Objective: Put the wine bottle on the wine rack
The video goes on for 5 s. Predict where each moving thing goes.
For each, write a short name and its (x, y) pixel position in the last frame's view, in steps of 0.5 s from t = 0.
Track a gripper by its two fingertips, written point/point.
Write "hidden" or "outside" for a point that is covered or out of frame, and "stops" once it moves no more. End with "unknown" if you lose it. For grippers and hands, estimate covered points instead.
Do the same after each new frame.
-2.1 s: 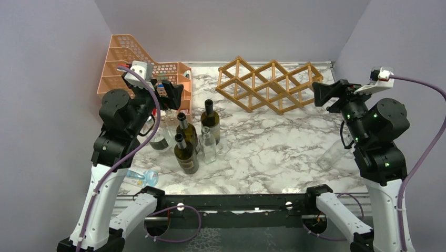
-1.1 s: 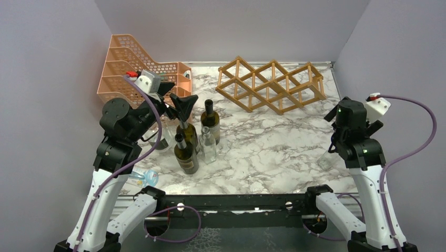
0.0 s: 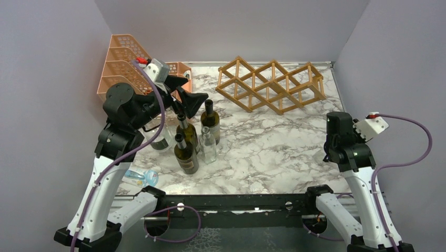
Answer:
clear glass bottle: (334, 153) (308, 137) (290, 134) (284, 124) (283, 124) (283, 126) (285, 122) (287, 119) (291, 115) (293, 117) (292, 125)
robot's left gripper: (189, 79)/(207, 94) (223, 81)/(235, 96) (270, 110)/(279, 131) (270, 122)/(278, 142) (274, 121)/(279, 135) (276, 116)/(276, 131) (287, 104)/(282, 116) (289, 106)/(283, 117) (291, 100)/(283, 119) (272, 86)/(276, 112) (227, 84)/(248, 101)
robot's right gripper: (349, 134)/(354, 140) (320, 118)/(326, 120) (300, 110)/(306, 111) (294, 107)/(299, 107) (293, 106)/(298, 106) (295, 105)/(312, 103) (289, 121)/(305, 119) (284, 129)/(298, 127) (289, 128)/(300, 127) (291, 127)/(303, 128) (287, 136)/(298, 139)

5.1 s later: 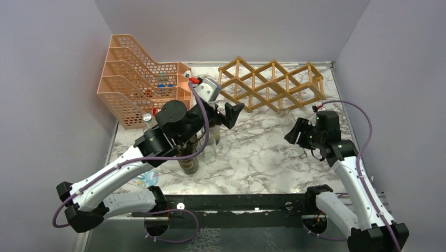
clear glass bottle: (291, 127) (289, 122) (287, 117) (284, 112) (283, 105) (281, 97) stops
robot's left gripper: (222, 87)/(243, 103) (212, 95)/(234, 111) (214, 95)/(235, 113) (216, 95)/(236, 113) (216, 95)/(237, 113) (216, 97)/(236, 115) (216, 94)/(236, 113) (216, 95)/(236, 114) (208, 89)/(231, 103) (183, 80)/(210, 91) (177, 80)/(205, 89)
robot's right gripper: (287, 137)/(298, 140) (286, 130)/(296, 134) (283, 123)/(292, 127) (280, 116)/(289, 120) (279, 110)/(288, 113) (278, 103)/(288, 105) (277, 102)/(292, 106) (280, 102)/(294, 106) (262, 113)/(271, 111) (224, 137)/(232, 128) (203, 138)/(209, 128)

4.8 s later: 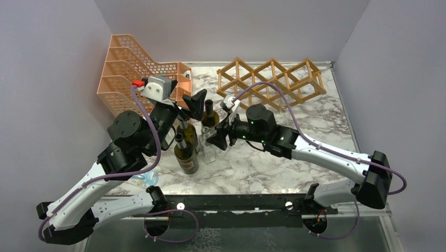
clear glass bottle: (208, 145) (208, 145) (213, 145) (232, 142) (257, 140) (262, 140) (259, 142) (262, 137) (266, 129) (264, 125) (266, 125)
robot's left gripper: (177, 80)/(205, 89) (178, 81)/(206, 90) (181, 81)/(208, 91) (202, 89)/(225, 105) (235, 118)/(248, 139) (254, 131)/(260, 154) (259, 140)/(261, 155) (258, 133)/(260, 148) (262, 115)/(263, 129) (267, 115)/(263, 126) (271, 119)/(267, 129)
robot's right gripper: (207, 139)/(215, 128) (201, 137)/(205, 129) (204, 135)/(207, 129) (235, 127)/(240, 122) (264, 124)/(269, 121) (269, 127)/(273, 123) (265, 133)/(269, 128) (270, 131)/(279, 121) (277, 122)/(291, 119) (269, 134)/(285, 130) (263, 136)/(277, 134)

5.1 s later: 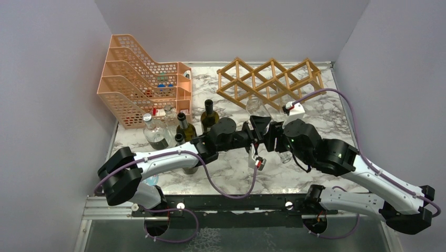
clear glass bottle: (266, 125) (272, 121) (267, 123) (257, 121) (254, 118) (253, 111) (251, 104) (250, 99) stops
robot's left gripper: (271, 119)/(267, 129) (264, 109)/(265, 129) (223, 92)/(245, 110) (204, 87)/(230, 98) (198, 90)/(223, 101) (189, 89)/(215, 100) (194, 90)/(219, 101) (199, 92)/(224, 105) (202, 92)/(227, 106) (204, 93)/(228, 106) (206, 93)/(230, 107)
robot's right gripper: (264, 136)/(277, 134) (272, 132)/(284, 131) (262, 132)/(275, 130) (255, 136)/(266, 134) (252, 130)/(263, 129) (249, 120)/(260, 120) (247, 111)/(258, 112) (247, 104)/(257, 106) (243, 100)/(258, 103) (247, 95)/(263, 98) (263, 107)/(279, 109)

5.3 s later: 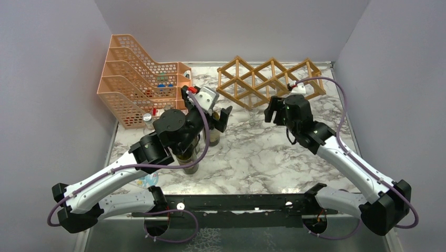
dark green wine bottle: (210, 125) (210, 125) (210, 125) (210, 125) (240, 127) (254, 134) (260, 138) (261, 138) (262, 137) (262, 133) (261, 128)
robot's left gripper: (207, 91)/(231, 106) (188, 83)/(215, 95) (173, 83)/(202, 94) (176, 84)/(204, 96) (195, 92)/(220, 106) (234, 128)/(248, 147) (250, 134)/(259, 155) (252, 134)/(260, 150) (251, 131)/(256, 149) (260, 115)/(258, 129) (265, 109)/(259, 121)
robot's right gripper: (266, 111)/(282, 112) (238, 118)/(250, 112) (207, 114)/(218, 106) (204, 107)/(209, 103) (236, 111)/(241, 107) (261, 115)/(267, 112) (263, 121)/(269, 117) (262, 122)/(267, 118) (268, 118)/(280, 110) (281, 128)/(294, 121) (278, 152)/(290, 146)

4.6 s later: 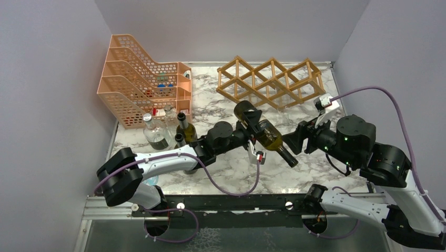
dark green wine bottle: (263, 130) (261, 127) (259, 126) (261, 124) (270, 115) (279, 102) (273, 102) (273, 108) (274, 110) (273, 101) (272, 93)
robot's left gripper: (262, 112)/(259, 125) (265, 110)/(258, 121) (265, 111)/(257, 122) (263, 110)/(255, 122) (265, 101)/(259, 117) (251, 89)/(260, 111) (221, 88)/(243, 103) (213, 95)/(236, 110) (208, 96)/(231, 111) stops
robot's right gripper: (282, 136)/(295, 129) (276, 155)/(288, 150) (269, 154)/(278, 151) (269, 155)/(275, 152) (276, 144)/(282, 143) (279, 133)/(287, 132) (276, 134)/(283, 133) (277, 139)/(283, 139) (275, 135)/(281, 135) (272, 125)/(278, 125) (273, 114)/(278, 115)

